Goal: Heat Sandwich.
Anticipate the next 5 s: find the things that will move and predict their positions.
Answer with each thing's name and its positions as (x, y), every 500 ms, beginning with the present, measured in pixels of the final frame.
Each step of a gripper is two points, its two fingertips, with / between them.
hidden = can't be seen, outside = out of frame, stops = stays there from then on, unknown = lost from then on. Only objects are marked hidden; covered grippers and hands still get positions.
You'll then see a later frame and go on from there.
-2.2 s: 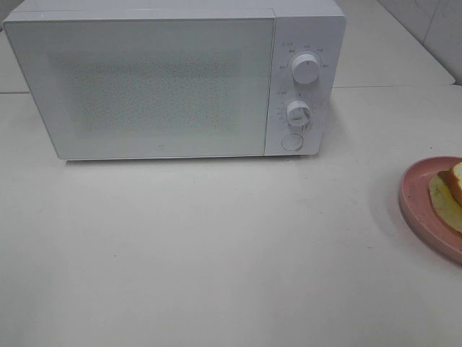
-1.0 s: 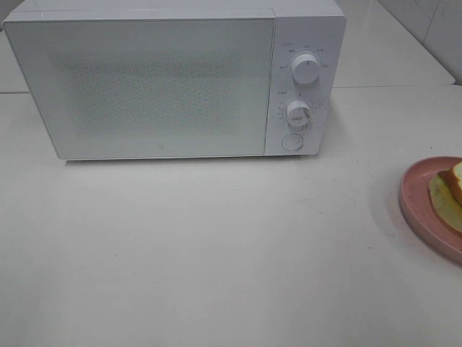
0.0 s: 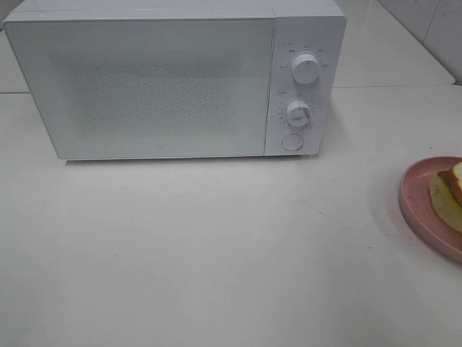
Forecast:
black robot gripper: outside outside outside (446, 118)/(449, 118) (392, 147)/(396, 147) (357, 165)/(362, 165) (333, 171)/(337, 171) (333, 170)/(337, 171) (334, 169)/(336, 172) (335, 169)/(335, 173) (334, 172)/(334, 176)

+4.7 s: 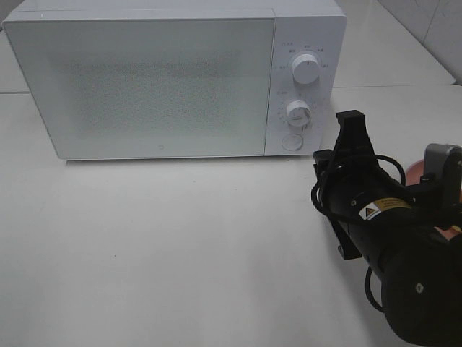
white microwave door: (149, 88) (149, 88) (149, 88) (149, 88) (149, 88) (149, 88) (149, 88) (149, 88) (127, 132) (99, 152) (82, 165)
black robot gripper: (335, 169)/(335, 173) (334, 173)/(334, 178) (320, 163)/(320, 167) (311, 156)/(311, 160) (304, 151)/(304, 154) (297, 145)/(297, 149) (294, 142)/(294, 145) (292, 140)/(292, 143) stops

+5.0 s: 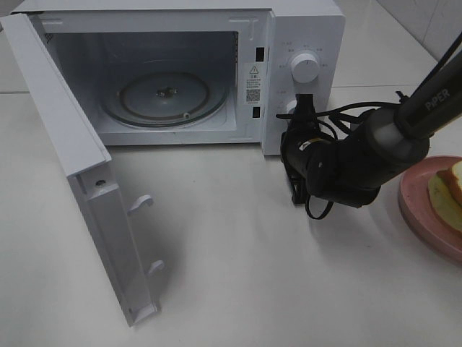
black robot gripper: (290, 138)/(290, 142) (283, 146)/(283, 150) (288, 152)/(288, 156) (284, 184)/(285, 187) (288, 205)/(293, 208) (314, 237)/(323, 239) (347, 241)/(362, 239) (374, 219)/(405, 209) (389, 231)/(444, 212) (387, 238)/(450, 219) (385, 237)/(438, 221)

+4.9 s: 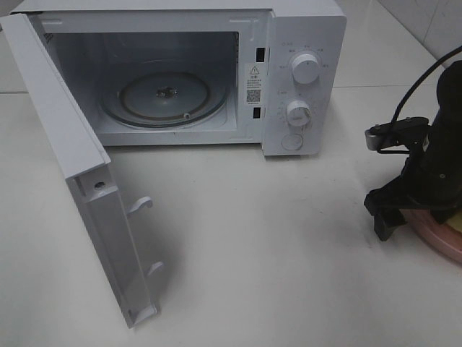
pink plate with sandwich: (461, 207) (461, 207) (461, 207) (461, 207) (461, 205) (461, 197) (461, 190) (461, 183) (461, 183) (461, 186) (458, 189)
black robot gripper: (382, 237)/(440, 220) (396, 237)/(430, 225) (402, 235)/(425, 225) (407, 233)/(420, 226) (415, 231)/(425, 224) (419, 224)/(429, 217) (422, 219)/(432, 212) (427, 216)/(437, 209) (434, 228)/(444, 217) (445, 238)/(452, 225) (443, 244)/(448, 230)

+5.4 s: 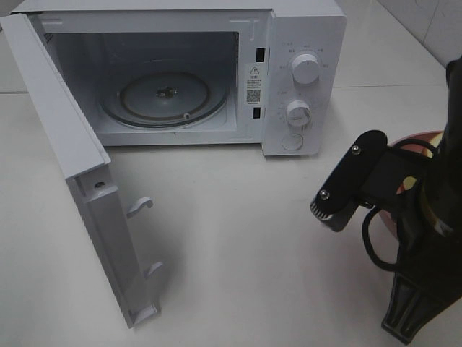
pink plate with sandwich: (455, 192) (428, 197) (399, 201) (363, 202) (326, 198) (291, 192) (279, 166) (269, 167) (258, 170) (245, 171) (217, 161)
black robot gripper: (438, 248)/(443, 233) (423, 254)/(428, 238) (404, 259)/(408, 243) (377, 259)/(382, 243) (350, 254)/(354, 239) (323, 245)/(326, 229) (319, 215)/(323, 201) (314, 213)/(318, 198) (306, 212)/(310, 198) (293, 210)/(297, 197) (259, 193)/(263, 181)

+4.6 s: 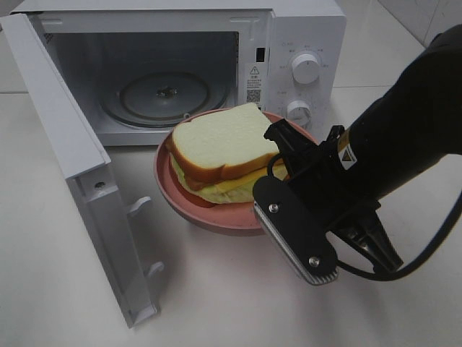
pink plate with sandwich: (238, 167) (212, 159) (193, 154) (176, 147) (163, 134) (151, 120) (148, 112) (148, 105) (147, 98) (156, 92) (164, 88)
black robot gripper: (284, 204)/(289, 191) (253, 191)/(256, 179) (229, 182)/(233, 171) (208, 172)/(211, 161) (192, 156)/(195, 146) (177, 140)/(179, 131) (170, 132)/(172, 123) (165, 124)/(167, 116) (160, 117)/(162, 109) (169, 111)/(171, 103) (176, 107)/(177, 99)

